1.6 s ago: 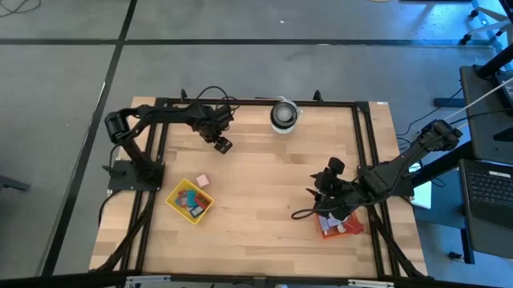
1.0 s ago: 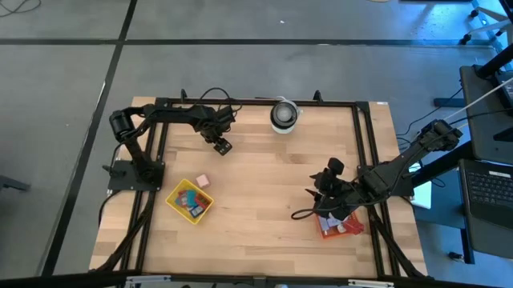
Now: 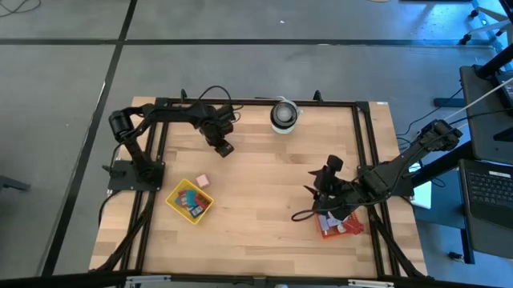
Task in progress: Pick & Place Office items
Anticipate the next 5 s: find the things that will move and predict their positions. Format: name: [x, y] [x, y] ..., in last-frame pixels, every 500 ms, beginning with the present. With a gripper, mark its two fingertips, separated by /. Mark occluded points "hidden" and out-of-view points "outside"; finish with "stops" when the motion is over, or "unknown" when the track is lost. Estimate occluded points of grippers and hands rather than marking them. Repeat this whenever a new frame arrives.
robot's left gripper: [220, 149]/[223, 153] [236, 142]/[237, 147] [234, 147]/[234, 154] [242, 153]/[242, 161] [241, 161]/[240, 169] [241, 156]/[240, 163] [240, 158]/[239, 166] [240, 161]/[238, 169] [239, 163]/[237, 171] stops
robot's right gripper: [305, 186]/[309, 173] [296, 158]/[303, 146] [276, 148]/[284, 134] [258, 152]/[263, 139] [242, 159]/[248, 144] [245, 167]/[251, 150] [238, 170]/[242, 153] [236, 168]/[240, 151] [231, 167]/[233, 153] [231, 167]/[232, 158] [231, 167]/[232, 158]

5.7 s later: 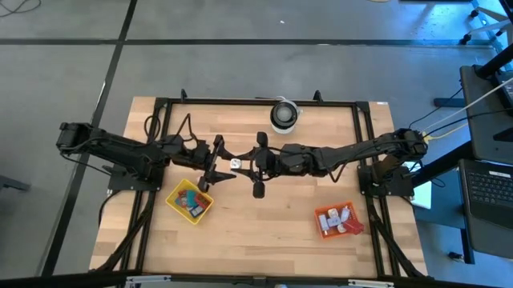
small white-capped glue bottle: [236, 164] [243, 154] [290, 146] [316, 166] [334, 193] [332, 214] hidden hidden hidden hidden hidden
robot's left gripper: [241, 161]/[236, 176] [242, 157]/[240, 171] [229, 146]/[228, 161] [218, 137]/[218, 152] [217, 136]/[220, 149] [217, 137]/[220, 149] [218, 138]/[221, 150] [221, 142]/[224, 154] stops
robot's right gripper: [231, 168]/[232, 159] [234, 160]/[236, 151] [282, 146]/[286, 138] [321, 170]/[326, 164] [329, 191]/[335, 186] [328, 212]/[333, 208] [321, 214]/[326, 210] [320, 218]/[325, 214] [322, 219]/[329, 213] [322, 215]/[330, 207] [318, 206]/[327, 197]

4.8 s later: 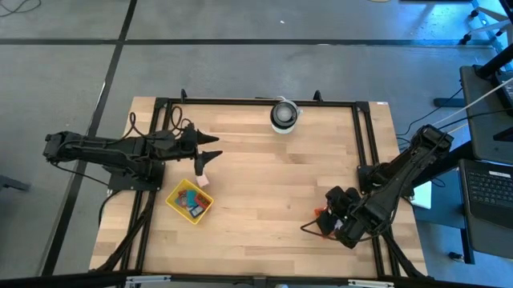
small pink box: [203, 181] [203, 181] [203, 181] [203, 181] [203, 181] [203, 181] [203, 181] [204, 181] hidden [253, 124] [243, 124]
robot's left gripper: [219, 139]/[223, 151] [217, 143]/[221, 153] [191, 159]/[200, 166] [197, 181]/[209, 181] [196, 186]/[209, 184] [196, 181]/[209, 179] [197, 179]/[210, 178] [198, 179]/[208, 180] [206, 174]/[215, 176] [248, 111]/[253, 117] [247, 115]/[248, 122]
robot's right gripper: [319, 211]/[328, 204] [313, 193]/[322, 184] [311, 174]/[320, 165] [317, 159]/[326, 149] [319, 156]/[326, 145] [319, 156]/[326, 145] [319, 161]/[325, 151] [317, 163]/[323, 152] [311, 164]/[317, 153] [302, 152]/[311, 142] [293, 143]/[303, 134]

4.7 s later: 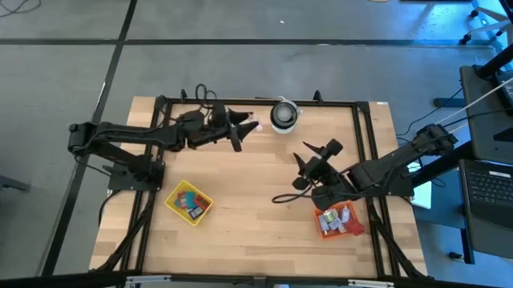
small pink box: [253, 124] [236, 123] [247, 118] [248, 118] [250, 120] [256, 124] [259, 122] [260, 124] [259, 124] [262, 125] [277, 131]
robot's left gripper: [253, 114]/[257, 121] [237, 116]/[235, 123] [248, 112]/[246, 117] [250, 110]/[249, 116] [251, 113]/[249, 118] [258, 118]/[257, 124] [260, 117]/[259, 122] [260, 116]/[258, 121] [259, 111]/[257, 116] [257, 109]/[253, 116] [250, 112]/[245, 118]
robot's right gripper: [295, 152]/[304, 142] [289, 141]/[298, 131] [263, 138]/[270, 127] [253, 130]/[262, 118] [249, 126]/[259, 113] [249, 123]/[256, 114] [254, 121]/[259, 115] [253, 123]/[257, 118] [254, 123]/[258, 117] [256, 123]/[261, 117] [269, 123]/[275, 117]

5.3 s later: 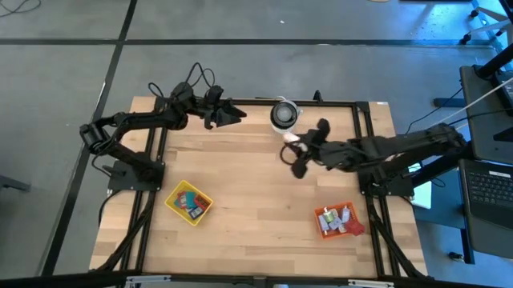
small pink box: [292, 140] [330, 143] [339, 163] [348, 193] [346, 209] stops
robot's left gripper: [246, 115]/[241, 120] [223, 107]/[220, 115] [207, 119]/[211, 126] [207, 123]/[210, 131] [207, 123]/[210, 131] [209, 127]/[211, 136] [210, 129]/[212, 139] [210, 129]/[212, 138] [210, 129]/[212, 139] [210, 128]/[212, 138] [196, 112]/[198, 124]
robot's right gripper: [283, 142]/[287, 136] [320, 147]/[323, 142] [333, 170]/[336, 167] [344, 208]/[347, 205] [345, 220]/[350, 216] [341, 218]/[345, 214] [338, 219]/[345, 213] [337, 218]/[345, 210] [340, 213]/[349, 205] [338, 208]/[346, 201] [335, 178]/[341, 171]

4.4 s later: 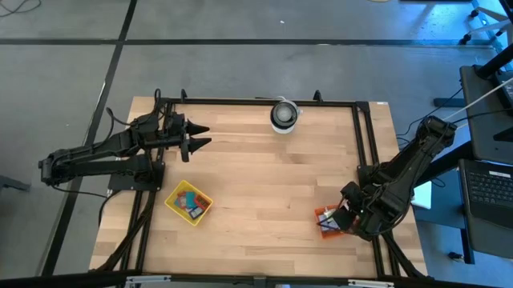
robot's left gripper: [210, 130]/[212, 139] [200, 113]/[202, 124] [176, 112]/[179, 123] [174, 119]/[176, 131] [178, 120]/[182, 132] [192, 121]/[196, 130] [193, 122]/[196, 133] stops
robot's right gripper: [339, 211]/[348, 204] [335, 185]/[341, 177] [345, 154]/[347, 149] [353, 139]/[356, 134] [360, 125]/[362, 120] [350, 141]/[352, 136] [353, 137]/[353, 133] [354, 140]/[354, 136] [355, 126]/[358, 123] [356, 117]/[361, 116] [346, 126]/[351, 124]

